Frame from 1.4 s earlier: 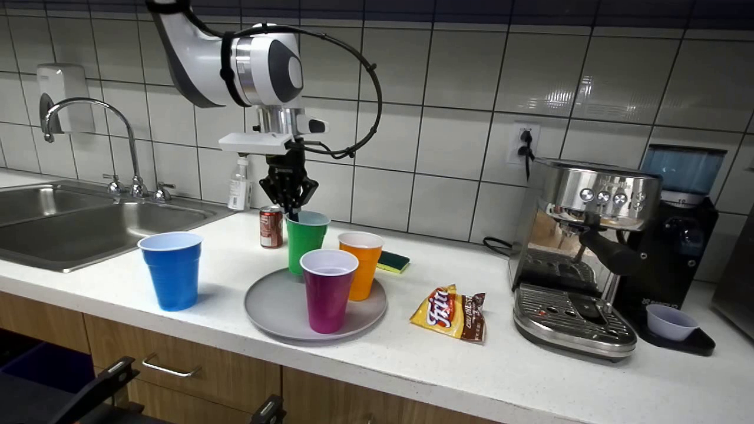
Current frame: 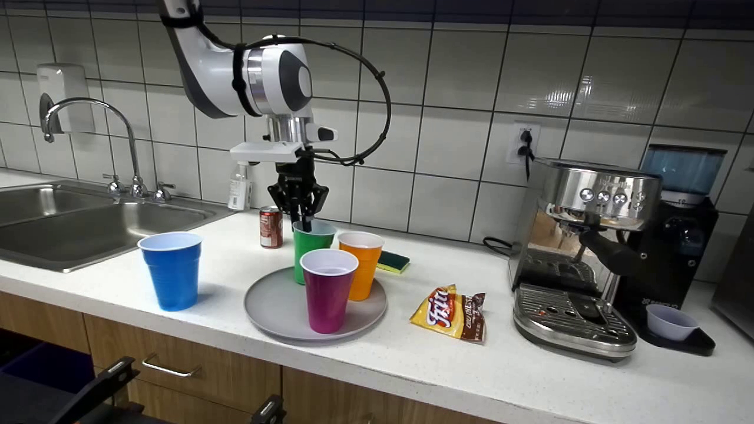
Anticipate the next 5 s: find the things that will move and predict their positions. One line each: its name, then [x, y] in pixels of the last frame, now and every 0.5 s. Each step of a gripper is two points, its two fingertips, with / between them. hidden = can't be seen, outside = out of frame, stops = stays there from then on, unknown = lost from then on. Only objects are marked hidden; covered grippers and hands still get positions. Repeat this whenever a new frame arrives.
gripper: [307, 232]/[297, 232] [317, 229]/[287, 226] [317, 218]/[282, 215] [306, 209]/[269, 206] [277, 204]/[237, 202] [243, 198]/[199, 197] [216, 199]/[169, 199] [200, 206]/[151, 206] [188, 214]/[138, 213] [183, 226]/[134, 223] [182, 237]/[133, 234]

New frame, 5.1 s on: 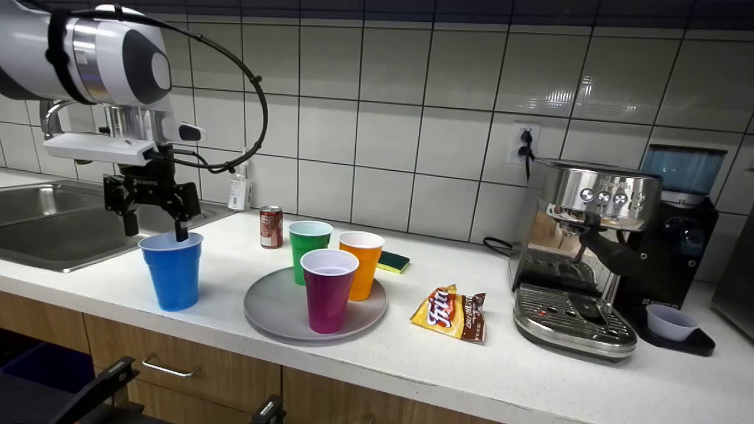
blue plastic cup: [173, 271] [176, 268] [180, 265] [183, 262] [192, 246] [210, 237] [228, 236] [244, 238] [259, 241] [271, 244] [273, 250]
gripper: [181, 239]/[133, 235] [174, 248]/[139, 245] [163, 249]/[156, 249] [167, 242]/[164, 241] [175, 228]/[173, 228] [194, 217]/[192, 217] [217, 217]/[215, 217] [231, 220]/[229, 220] [242, 223]/[240, 223] [255, 225]/[253, 225] [257, 232]/[255, 232]

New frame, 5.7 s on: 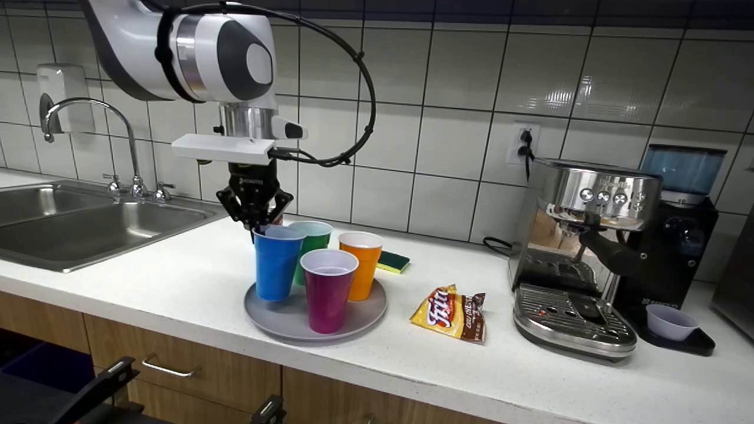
gripper: [259, 243]/[257, 243] [262, 248]/[260, 248] [261, 251]/[259, 251] [262, 250]/[260, 250] [262, 251]/[260, 251] [265, 253]/[257, 252] [280, 250]/[244, 248] [284, 243]/[237, 240] [284, 229]/[236, 225] [284, 215]/[237, 212] [284, 215]/[236, 212]

